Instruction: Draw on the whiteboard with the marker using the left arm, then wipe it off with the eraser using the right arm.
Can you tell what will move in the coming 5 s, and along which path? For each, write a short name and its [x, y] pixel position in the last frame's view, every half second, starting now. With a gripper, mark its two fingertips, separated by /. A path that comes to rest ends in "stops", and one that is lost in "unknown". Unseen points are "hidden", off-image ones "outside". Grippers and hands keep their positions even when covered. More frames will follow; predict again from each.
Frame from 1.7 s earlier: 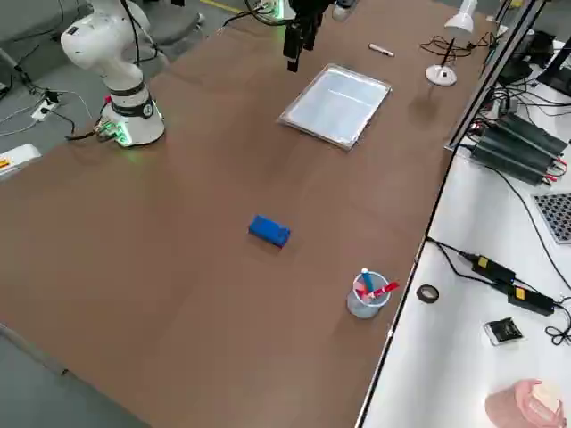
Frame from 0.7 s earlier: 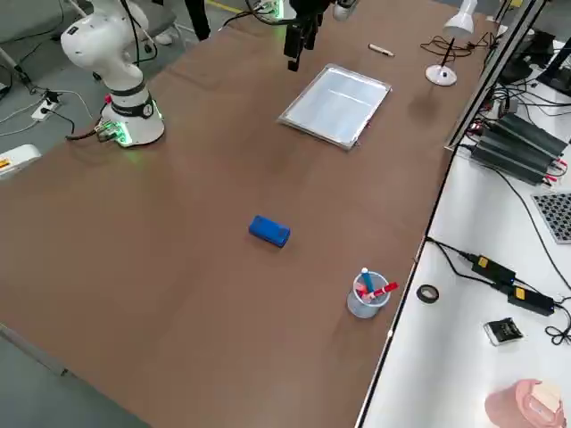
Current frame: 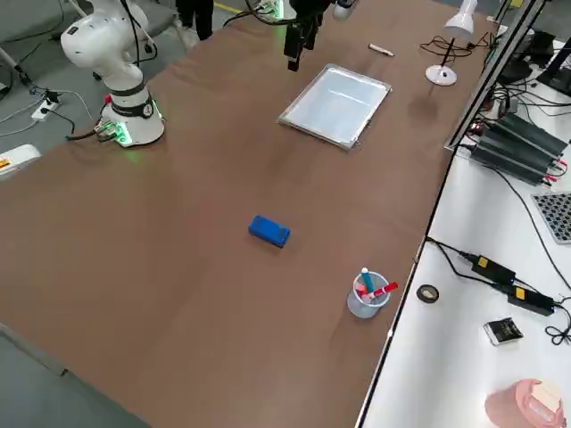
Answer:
robot's left gripper: outside [396, 13]/[402, 6] [387, 31]/[394, 24] [381, 44]/[387, 39] [377, 52]/[382, 47] [377, 52]/[382, 47] [378, 51]/[379, 50] [377, 50]/[378, 49] [381, 47]/[382, 45] [383, 40]/[384, 39] [373, 46]/[372, 46]

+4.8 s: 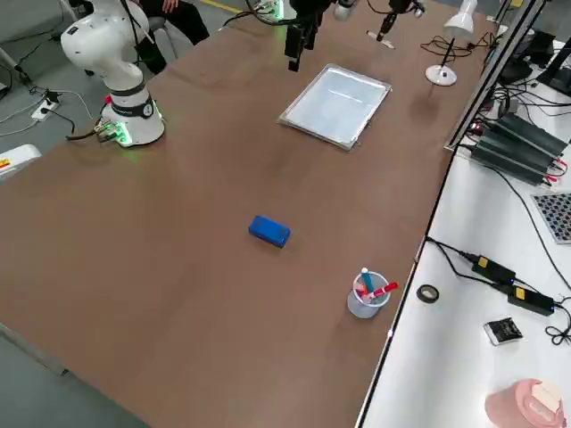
white marker pen: [381, 39] [370, 49] [359, 58] [354, 64] [349, 70] [345, 76] [340, 79] [335, 83] [332, 87] stops
robot's left gripper: [378, 41]/[378, 40] [366, 54]/[365, 53] [360, 58]/[358, 57] [353, 70]/[349, 69] [352, 77]/[349, 75] [350, 82]/[346, 81] [343, 84]/[339, 83] [339, 87]/[335, 85] [336, 91]/[332, 90] [335, 93]/[331, 92] [333, 95]/[330, 93]

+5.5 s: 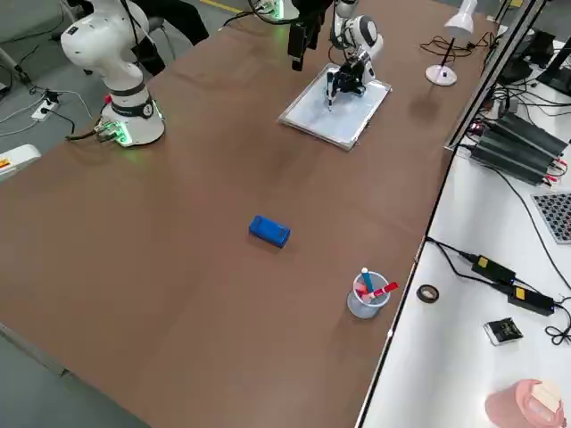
white marker pen: [330, 92] [336, 91] [339, 90] [339, 89] [339, 87] [351, 77] [365, 66] [378, 53] [385, 37] [391, 27] [398, 19]
robot's left gripper: [334, 95]/[330, 93] [340, 94]/[336, 93] [343, 94]/[339, 93] [341, 91]/[337, 90] [342, 90]/[338, 89] [349, 89]/[345, 87] [363, 78]/[359, 76] [382, 51]/[379, 50] [386, 36]/[384, 35] [391, 24]/[392, 22] [397, 18]/[398, 17]
robot's right gripper: [297, 69]/[311, 49] [297, 69]/[311, 49] [297, 69]/[311, 49] [297, 69]/[311, 49] [297, 69]/[311, 49] [297, 69]/[311, 49] [297, 69]/[311, 50] [296, 73]/[308, 53] [281, 94]/[291, 70] [268, 137]/[280, 111] [267, 188]/[281, 161]

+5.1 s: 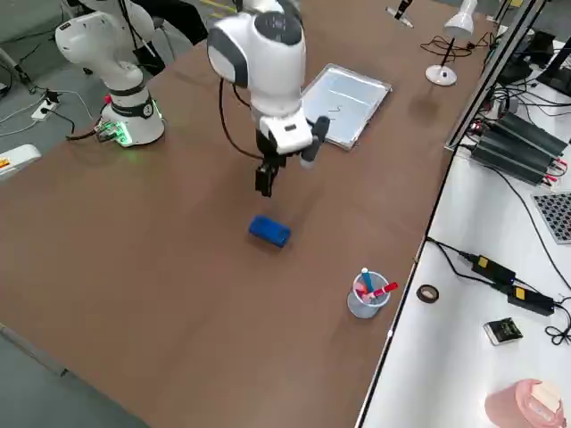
white marker pen: [400, 18] [393, 30] [386, 42] [384, 46] stops
robot's left gripper: [397, 18]/[398, 17] [389, 34]/[390, 32] [381, 45]/[383, 44] [381, 48]/[382, 46] [380, 52]/[381, 50] [379, 53]/[383, 49] [388, 48]/[395, 40] [408, 22]/[415, 13] outside outside outside
robot's right gripper: [268, 194]/[282, 167] [277, 210]/[289, 184] [277, 227]/[286, 201] [275, 234]/[285, 209] [273, 240]/[282, 216] [269, 240]/[279, 216] stops

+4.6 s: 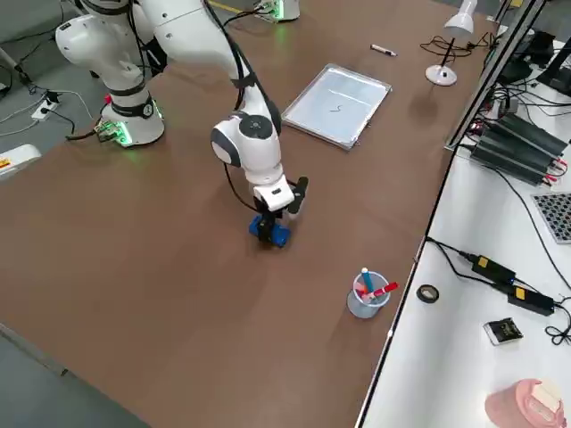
blue whiteboard eraser: [269, 231] [269, 231] [269, 231] [269, 231] [269, 231] [269, 232] [277, 222] [297, 193] [321, 156] [328, 133] [335, 110]
robot's right gripper: [270, 241]/[279, 218] [270, 242]/[279, 219] [270, 243]/[279, 220] [270, 244]/[279, 223] [273, 242]/[278, 228] [273, 241]/[278, 228] [278, 234]/[284, 221] [302, 199]/[308, 186] [324, 164]/[330, 153] [338, 132]/[345, 123] [345, 104]/[352, 96]

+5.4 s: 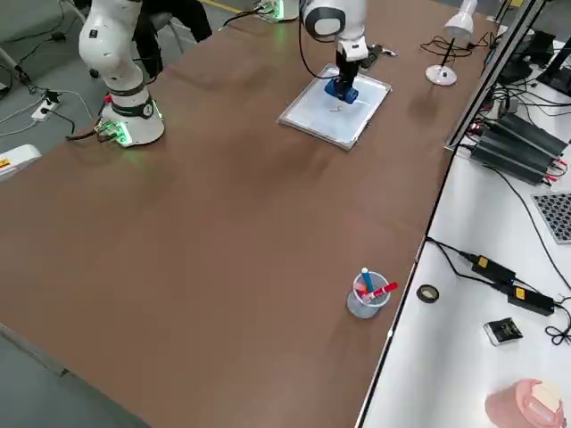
blue whiteboard eraser: [341, 91] [336, 101] [332, 111] [331, 110] [329, 109] [330, 106] [333, 100] [336, 94] [338, 92] [339, 89] [341, 86]
robot's right gripper: [342, 100]/[349, 92] [337, 114]/[343, 106] [333, 118]/[338, 111] [330, 117]/[335, 110] [330, 117]/[335, 110] [331, 112]/[337, 106] [335, 106]/[341, 99] [337, 101]/[344, 94] [338, 98]/[346, 92] stops

